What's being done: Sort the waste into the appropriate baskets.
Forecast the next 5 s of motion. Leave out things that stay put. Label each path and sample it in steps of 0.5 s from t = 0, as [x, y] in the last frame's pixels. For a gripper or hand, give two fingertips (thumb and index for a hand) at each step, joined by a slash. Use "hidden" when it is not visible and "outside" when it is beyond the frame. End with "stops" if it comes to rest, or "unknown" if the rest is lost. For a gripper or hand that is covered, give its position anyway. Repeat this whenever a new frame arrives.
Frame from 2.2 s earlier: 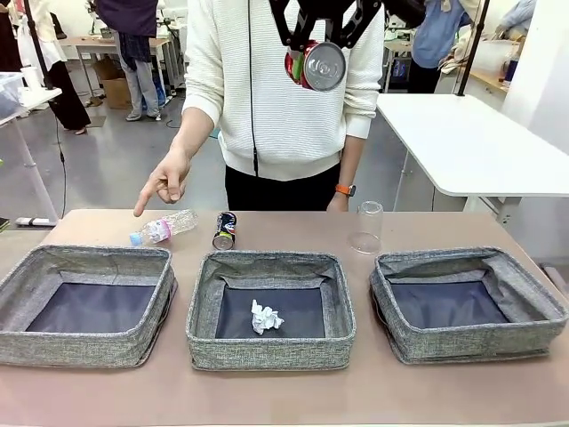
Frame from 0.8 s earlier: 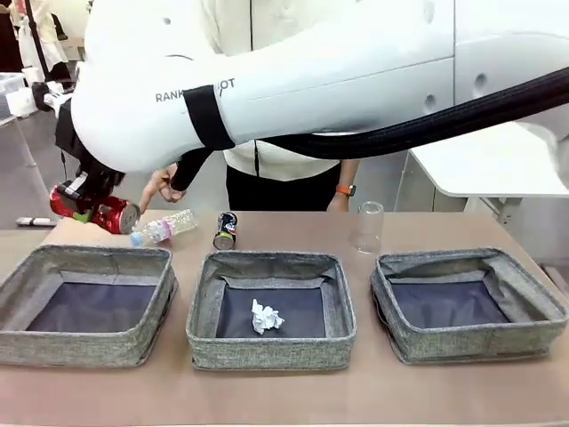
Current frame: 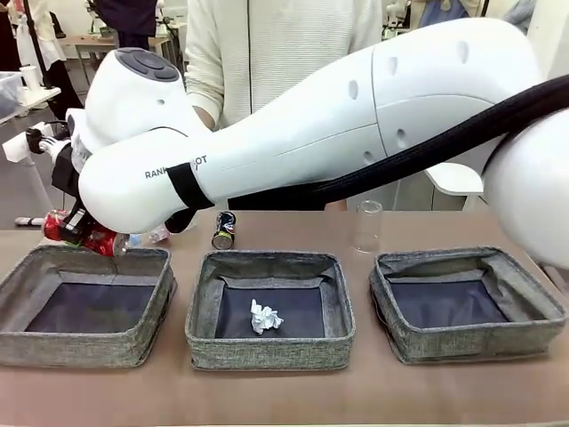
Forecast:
crushed red can: [85, 233] [98, 261] [111, 289] stops
hand on the left: [183, 200]/[151, 216] outside outside [212, 213]/[204, 222] [201, 213]/[195, 222] [208, 213]/[202, 222] [215, 213]/[208, 223] [222, 213]/[215, 223] [224, 213]/[218, 223] [226, 213]/[219, 223] [230, 210]/[222, 220]
hand on the right: [325, 213]/[332, 223] [323, 213]/[329, 223] [321, 213]/[327, 223] [306, 213]/[313, 222] [300, 213]/[307, 222] [306, 213]/[313, 223] [313, 214]/[320, 224] [319, 214]/[326, 224] [324, 214]/[331, 223] stops
robot's left gripper: outside outside outside outside outside outside outside/[12, 233] [36, 168]/[50, 224] [46, 173]/[58, 227] stops
robot's right gripper: [96, 218]/[67, 248] [92, 217]/[62, 244] [92, 215]/[58, 245] [194, 202]/[161, 220] [250, 210]/[218, 217] [271, 191]/[246, 174] [414, 205]/[410, 166] [513, 243]/[524, 198] [533, 243]/[548, 197] [528, 244]/[542, 198] [528, 244]/[542, 198]

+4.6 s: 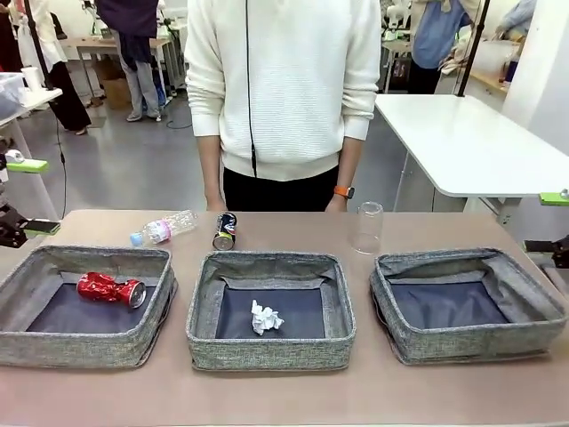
hand on the left: [226, 213]/[220, 223] [231, 209]/[223, 219] [244, 178]/[242, 189] [247, 163]/[230, 186] [249, 162]/[230, 186] stops
robot's left gripper: [45, 172]/[57, 226] [45, 172]/[57, 226] [45, 172]/[57, 226] [45, 172]/[57, 226] [101, 174]/[90, 220] [211, 185]/[173, 204] [214, 186]/[175, 205] [213, 202]/[176, 215] [247, 204]/[213, 212] [248, 214]/[216, 223] [244, 219]/[212, 226]

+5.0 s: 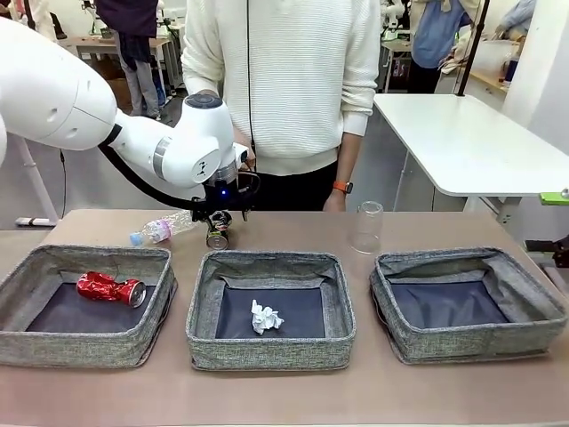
crushed black can: [219, 230] [214, 232] [218, 232] [224, 231] [217, 226] [196, 213] [148, 204] [144, 212] [201, 164] [266, 89] [281, 62]
hand on the left: [252, 164]/[234, 188] [252, 165]/[234, 189] [252, 166]/[234, 190] [252, 166]/[234, 190] [250, 167]/[235, 191] [246, 170]/[239, 193] [217, 209]/[209, 220] [202, 212]/[196, 222] [204, 212]/[197, 222] [211, 213]/[204, 222] [226, 213]/[218, 222]
hand on the right: [324, 212]/[330, 222] [323, 212]/[330, 222] [323, 212]/[330, 222] [323, 212]/[330, 222] [321, 212]/[329, 222] [318, 213]/[325, 222] [305, 213]/[312, 222] [303, 212]/[310, 222] [306, 213]/[313, 223] [314, 213]/[321, 223] [325, 213]/[332, 224]
robot's left gripper: [244, 219]/[212, 226] [236, 224]/[203, 231] [225, 232]/[217, 233] [222, 230]/[221, 231] [227, 228]/[217, 231] [197, 210]/[186, 212] [159, 198]/[146, 201] [158, 208]/[143, 213] [218, 160]/[201, 165] [286, 89]/[266, 92] [304, 61]/[282, 65]

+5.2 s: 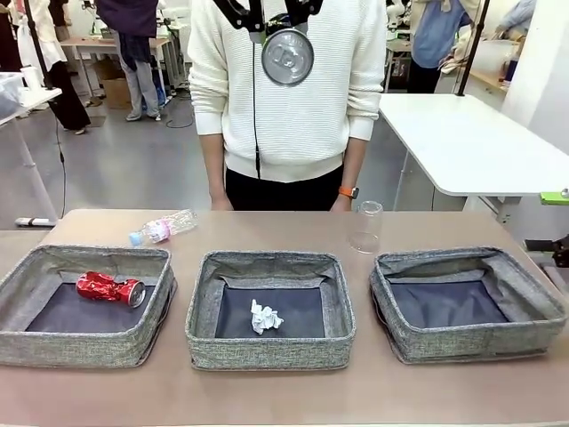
crushed black can: [287, 51] [291, 54] [293, 56] [293, 56] [293, 56] [293, 56] [264, 70] [162, 138] [53, 226] [62, 245] [75, 259]
hand on the left: [232, 213]/[224, 222] [235, 213]/[227, 222] [231, 209]/[219, 220] [217, 201]/[195, 216] [200, 195]/[168, 212] [172, 201]/[131, 216] [161, 204]/[116, 217] stops
robot's left gripper: [299, 58]/[277, 61] [307, 63]/[285, 66] [307, 63]/[285, 66] [307, 62]/[285, 66] [307, 62]/[285, 66] [307, 62]/[285, 66] [308, 65]/[286, 68] [173, 125]/[154, 130] [57, 239]/[40, 246] [79, 237]/[64, 245] [92, 230]/[47, 252]

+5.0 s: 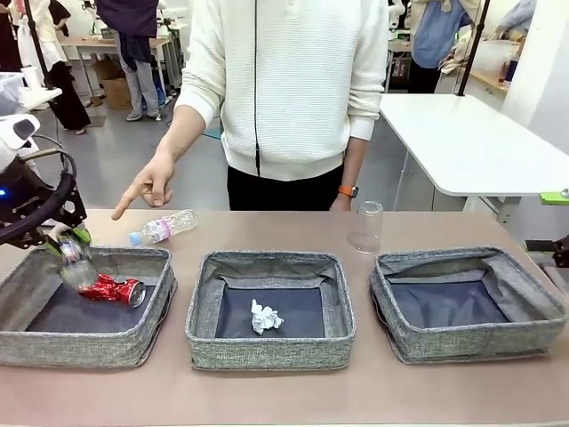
crushed black can: [75, 259] [66, 284] [57, 309] [52, 325] stops
hand on the left: [158, 205]/[114, 218] [185, 205]/[157, 216] [211, 205]/[200, 213] [223, 207]/[220, 214] [212, 210]/[206, 219] [217, 212]/[210, 222] [228, 213]/[221, 222] stops
hand on the right: [330, 213]/[337, 223] [322, 212]/[329, 223] [313, 212]/[321, 223] [308, 212]/[315, 222] [306, 212]/[314, 222] [313, 212]/[320, 222] [323, 212]/[333, 220] [330, 198]/[348, 213] [334, 185]/[358, 206] stops
robot's left gripper: [92, 230]/[47, 252] [93, 230]/[48, 253] [114, 219]/[71, 249] [91, 115]/[88, 174] [66, 169]/[72, 221] [79, 183]/[79, 232] stops
robot's right gripper: [529, 245]/[542, 198] [529, 245]/[542, 198] [529, 245]/[542, 198] [529, 245]/[543, 198] [529, 245]/[543, 198] [529, 245]/[543, 198] [529, 245]/[543, 198] [529, 245]/[543, 198] [529, 245]/[543, 198] [529, 245]/[543, 198] [496, 223]/[499, 191]

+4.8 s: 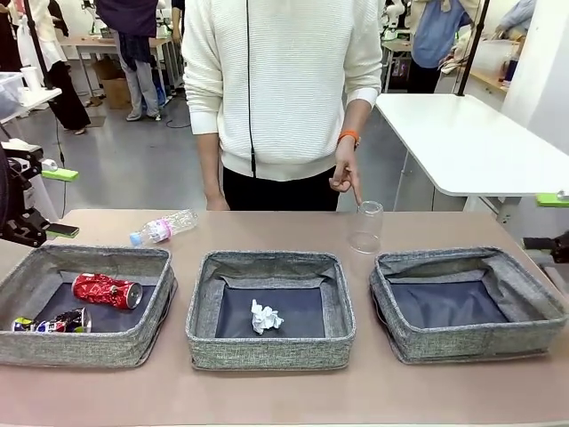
clear plastic cup: [367, 227] [367, 227] [367, 227] [367, 227] [365, 227] [354, 228] [351, 230] [346, 228] [343, 227] [343, 227] [350, 225]
robot's right gripper: [528, 244]/[540, 199] [427, 195]/[419, 187] [429, 193]/[420, 202] [408, 199]/[404, 218] [382, 207]/[383, 223] [361, 218]/[365, 234] [351, 227]/[358, 240] [349, 218]/[352, 230] [339, 220]/[341, 230] [337, 223]/[338, 229] [337, 226]/[337, 226]

